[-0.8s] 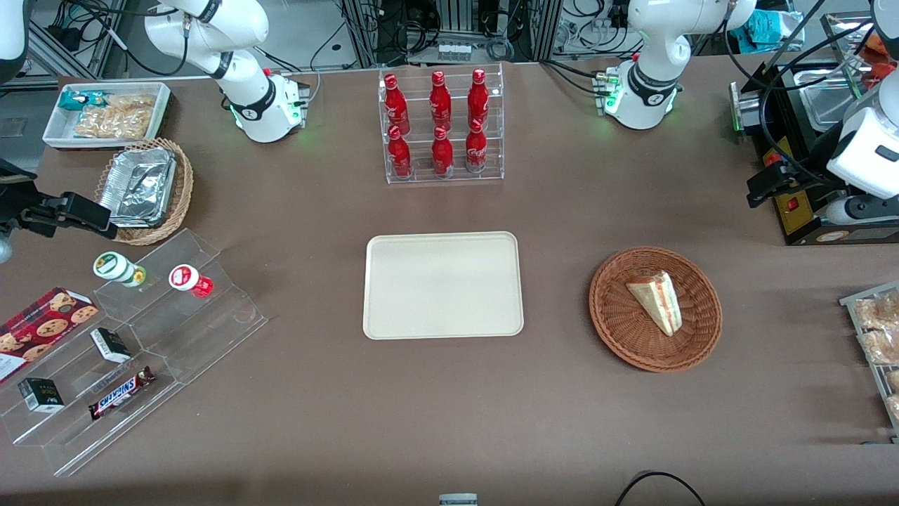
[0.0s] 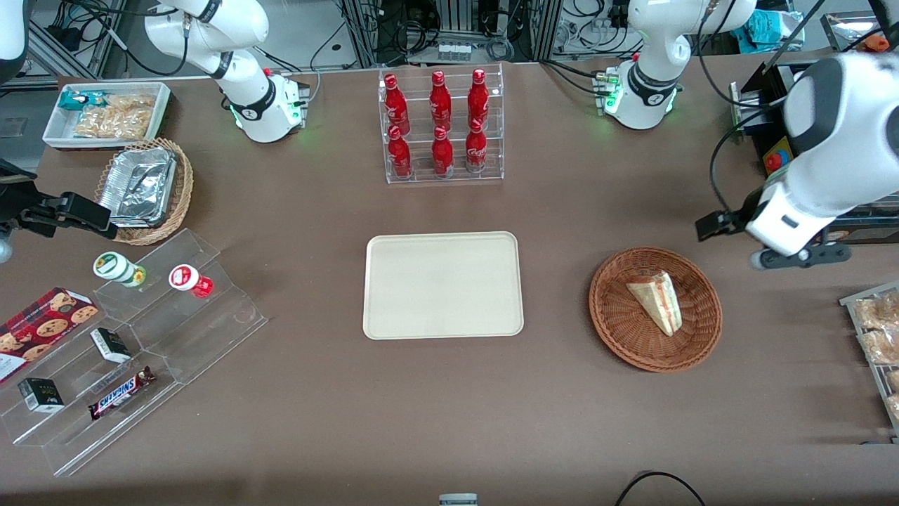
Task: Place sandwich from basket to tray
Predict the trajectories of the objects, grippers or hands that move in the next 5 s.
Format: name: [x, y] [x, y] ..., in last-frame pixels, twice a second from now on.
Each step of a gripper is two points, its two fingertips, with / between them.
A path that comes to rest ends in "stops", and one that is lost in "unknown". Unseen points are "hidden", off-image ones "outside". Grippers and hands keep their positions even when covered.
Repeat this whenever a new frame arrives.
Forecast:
wrapped triangular sandwich: [656, 301] [656, 301] [656, 301] [656, 301] [635, 297] [613, 294] [575, 291] [522, 288] [469, 285] [441, 284] [441, 284]
right gripper: [771, 264]/[805, 263] [732, 274]/[761, 276] [693, 285]/[718, 289] [654, 295]/[674, 302] [630, 295]/[650, 297] [607, 294]/[625, 292] [568, 294]/[586, 290] [515, 293]/[532, 291] [462, 293]/[479, 292] [433, 292]/[452, 292] [440, 286]/[465, 284]

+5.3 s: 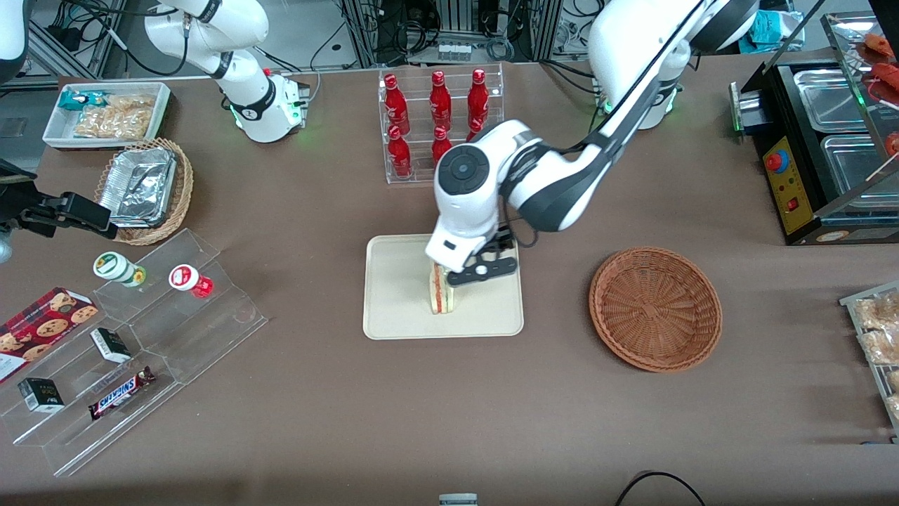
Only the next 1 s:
right gripper: [451, 280]/[478, 277] [542, 293]/[570, 287] [623, 289]/[652, 283]

